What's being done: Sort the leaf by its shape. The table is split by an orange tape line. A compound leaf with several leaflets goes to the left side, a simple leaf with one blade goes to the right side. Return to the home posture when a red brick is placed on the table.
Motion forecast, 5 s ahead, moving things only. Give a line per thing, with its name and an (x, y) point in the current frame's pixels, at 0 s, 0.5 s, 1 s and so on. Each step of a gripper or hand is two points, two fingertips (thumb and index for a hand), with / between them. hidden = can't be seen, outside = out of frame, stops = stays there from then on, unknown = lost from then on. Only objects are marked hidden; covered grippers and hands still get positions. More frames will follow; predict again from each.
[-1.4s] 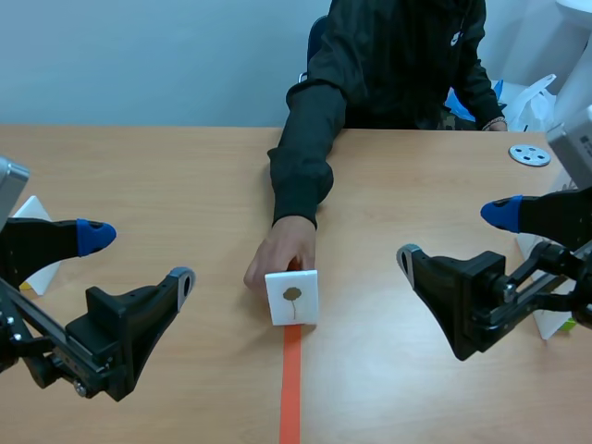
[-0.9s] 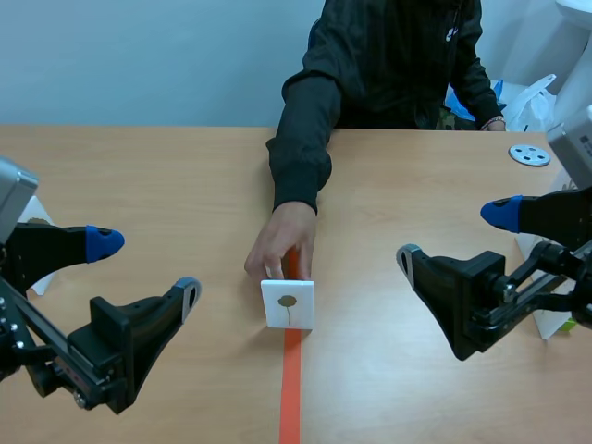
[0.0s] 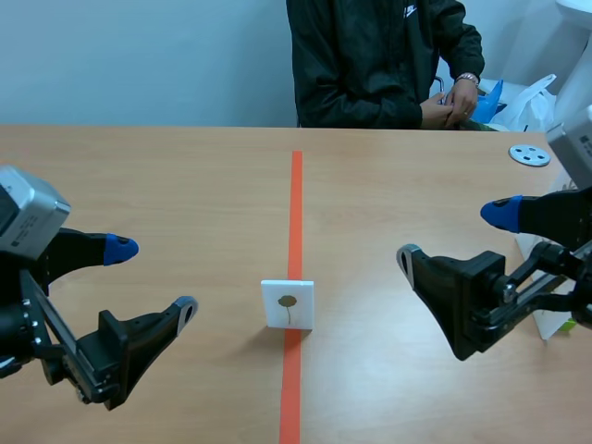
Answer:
small white card with round leaf: (288, 304) (288, 304) (288, 304) (288, 304) (288, 304) (288, 304) (288, 303) (288, 301) (271, 294) (180, 263) (86, 252)
hand on the left: (444, 94)/(453, 110) (447, 102)/(456, 116) (451, 110)/(458, 123) (453, 116)/(459, 128) (453, 117)/(457, 129) (453, 117)/(457, 129) (453, 118)/(457, 129) (453, 118)/(456, 129) stops
hand on the right: (448, 103)/(447, 125) (451, 108)/(452, 126) (454, 114)/(457, 127) (456, 118)/(460, 128) (456, 118)/(458, 128) (456, 119)/(458, 128) (455, 119)/(458, 129) (455, 119)/(458, 129) (463, 116)/(466, 125) (501, 101)/(507, 106) outside
robot's left gripper: (132, 250)/(184, 295) (197, 281)/(241, 329) (237, 277)/(275, 326) (258, 272)/(295, 320) (264, 271)/(302, 318) (273, 281)/(292, 306) (279, 287)/(287, 297) (281, 289)/(285, 295) (281, 289)/(282, 290) (184, 237)/(184, 237) (58, 243)/(59, 243)

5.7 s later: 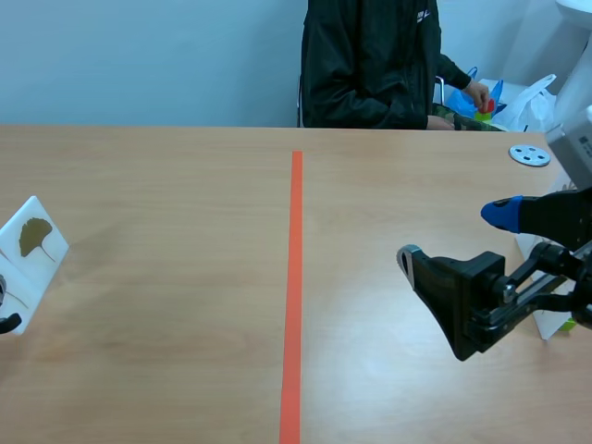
small white card with round leaf: (5, 290) (0, 305) (0, 308) (1, 311) (1, 313) (1, 315) hidden hidden hidden hidden hidden
red and green brick flower: (485, 111) (487, 84) (474, 88) (461, 92) (456, 93) (455, 93) (454, 94) (453, 94) (383, 176) (312, 258) (297, 294)
hand on the left: (450, 123)/(453, 130) (465, 88)/(467, 92) (459, 89)/(462, 94) (452, 89)/(457, 96) (449, 90)/(455, 97) (448, 90)/(455, 98) (446, 90)/(455, 98) (444, 90)/(454, 99) (391, 170)/(377, 172) (339, 250)/(300, 244) (347, 249)/(301, 253)
hand on the right: (478, 106)/(487, 109) (483, 73)/(500, 70) (471, 80)/(486, 80) (458, 86)/(473, 90) (452, 89)/(467, 94) (451, 90)/(466, 95) (453, 85)/(466, 95) (457, 77)/(467, 94) (470, 100)/(485, 110) (484, 124)/(502, 126) (487, 130)/(506, 130)
robot's left gripper: outside outside outside outside outside outside/(38, 212) (47, 186)/(125, 218) (132, 235)/(207, 276) (105, 232)/(186, 259) stops

